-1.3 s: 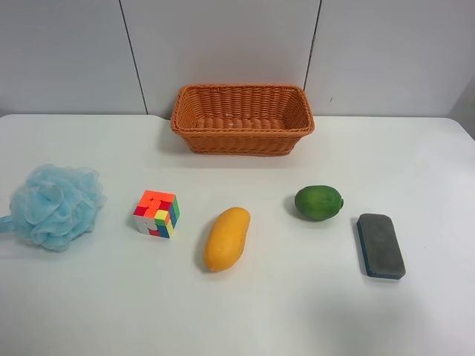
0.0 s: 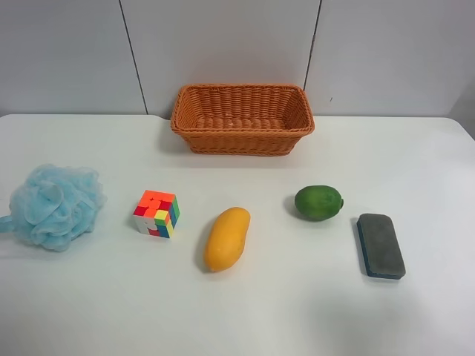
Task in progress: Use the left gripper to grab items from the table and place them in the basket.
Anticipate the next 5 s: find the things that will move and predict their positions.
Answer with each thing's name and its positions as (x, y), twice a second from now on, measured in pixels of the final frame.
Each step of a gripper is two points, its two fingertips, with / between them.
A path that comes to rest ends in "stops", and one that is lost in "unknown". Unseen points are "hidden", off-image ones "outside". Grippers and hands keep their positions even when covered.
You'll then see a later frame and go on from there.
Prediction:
multicolored puzzle cube: (157, 214) (157, 214) (157, 214) (157, 214) (157, 214) (157, 207) (158, 189) (176, 110) (219, 56) (242, 82) (237, 98)
black robot gripper: outside (115, 151)/(52, 145) (152, 185)/(92, 179) (178, 214)/(123, 209) (181, 224)/(132, 218) (181, 221)/(136, 214) (178, 203)/(135, 194) (191, 122)/(153, 111) (231, 68)/(201, 61) (254, 90)/(225, 84) (249, 96)/(214, 83)

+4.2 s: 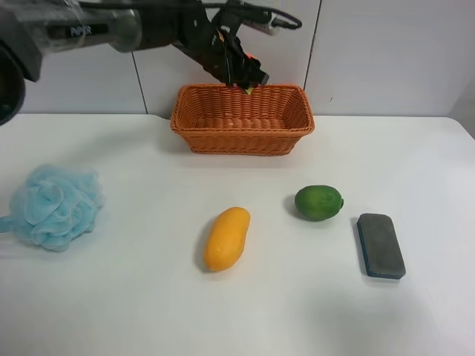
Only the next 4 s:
multicolored puzzle cube: (245, 74) (240, 90) (235, 105) (230, 120) stops
black robot gripper: (256, 87)/(231, 84) (251, 93)/(220, 84) (247, 99)/(209, 83) (242, 105)/(199, 83) outside outside outside outside outside

